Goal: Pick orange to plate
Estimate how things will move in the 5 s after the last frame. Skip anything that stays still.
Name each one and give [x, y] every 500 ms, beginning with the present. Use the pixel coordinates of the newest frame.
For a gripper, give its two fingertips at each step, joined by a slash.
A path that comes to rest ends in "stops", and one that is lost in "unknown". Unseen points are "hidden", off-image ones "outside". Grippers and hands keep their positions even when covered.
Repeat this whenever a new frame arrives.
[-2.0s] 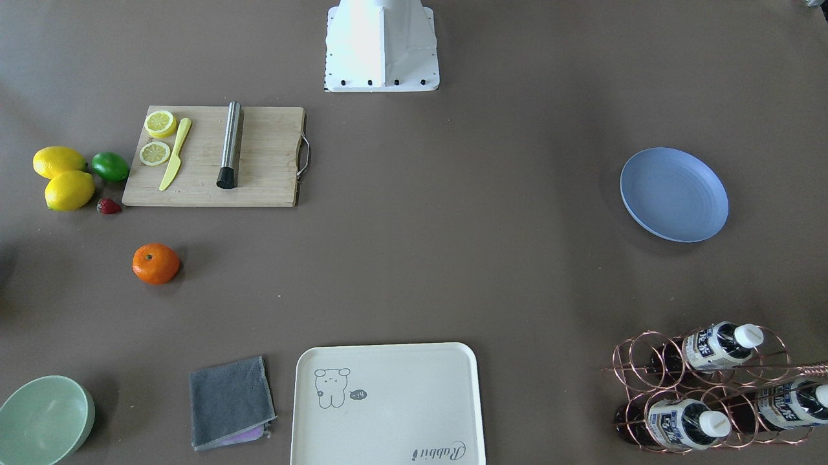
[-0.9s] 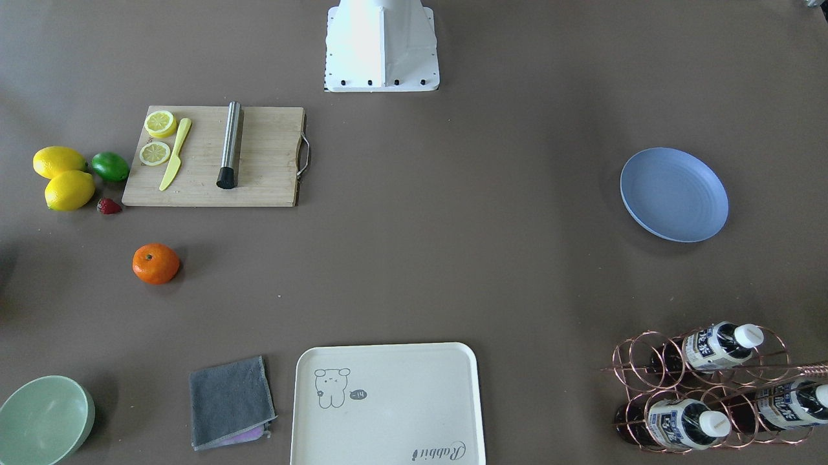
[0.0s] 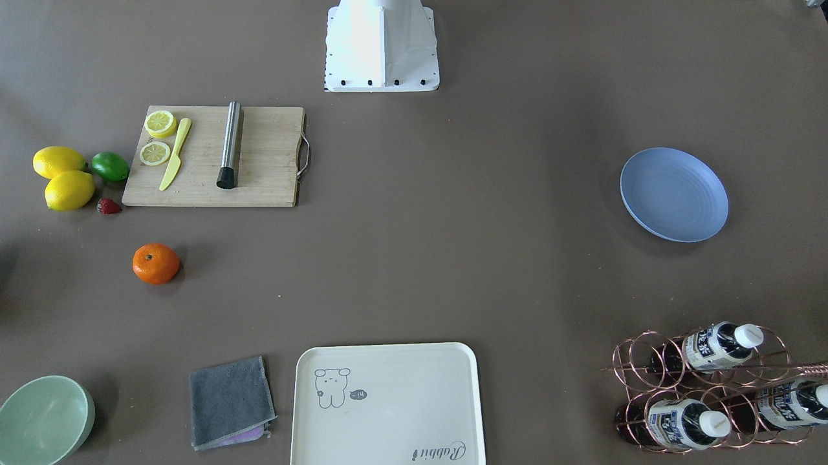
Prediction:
blue plate: [674, 195] [674, 195] [674, 195] [674, 195] [674, 195] [674, 195] [674, 195] [674, 195] [674, 195] [661, 195] [640, 195]
robot's left gripper: outside outside outside outside outside outside outside/[797, 179] [778, 205]/[743, 194] [755, 206]/[723, 196] [733, 206]/[714, 199] [713, 199]/[711, 199]

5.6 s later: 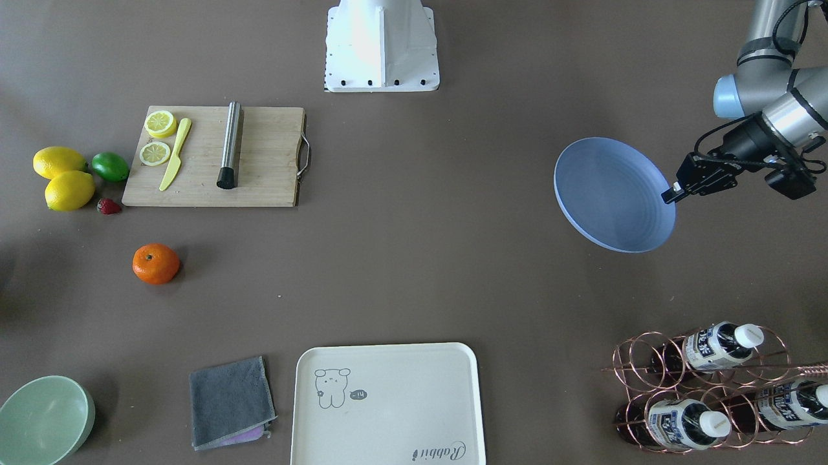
blue plate: [615, 195] [494, 207] [401, 217] [382, 221] stops
orange: [155, 264] [155, 264] [155, 264] [155, 264] [155, 264] [155, 264] [155, 264] [155, 264] [155, 264] [155, 264] [192, 255]
robot's left gripper: [662, 202]/[661, 201] [552, 222]/[551, 222] [452, 216]/[450, 215] [435, 218]/[433, 218] [456, 216]/[429, 212] [577, 204]/[528, 194] [797, 205]/[742, 188] outside outside stops
robot's right gripper: outside outside outside [4, 211]/outside [20, 223]/outside [66, 249]/[14, 252] [120, 265]/[68, 265] [162, 272]/[112, 271] [179, 267]/[130, 267] [181, 265]/[133, 265] [184, 271]/[145, 269]

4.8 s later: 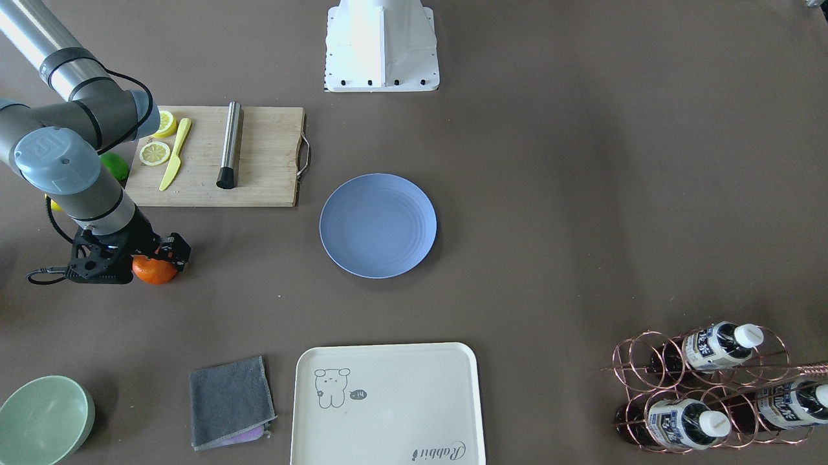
orange: [155, 264] [228, 246] [301, 229] [369, 214] [381, 213] stops
robot's right gripper: [182, 267]/[135, 266] [207, 269]/[168, 266] [314, 244]/[278, 235] [388, 223]/[354, 210] [400, 223]/[368, 210] [397, 226]/[361, 213] [373, 249]/[327, 235] [209, 273]/[152, 268] [14, 243]/outside outside outside

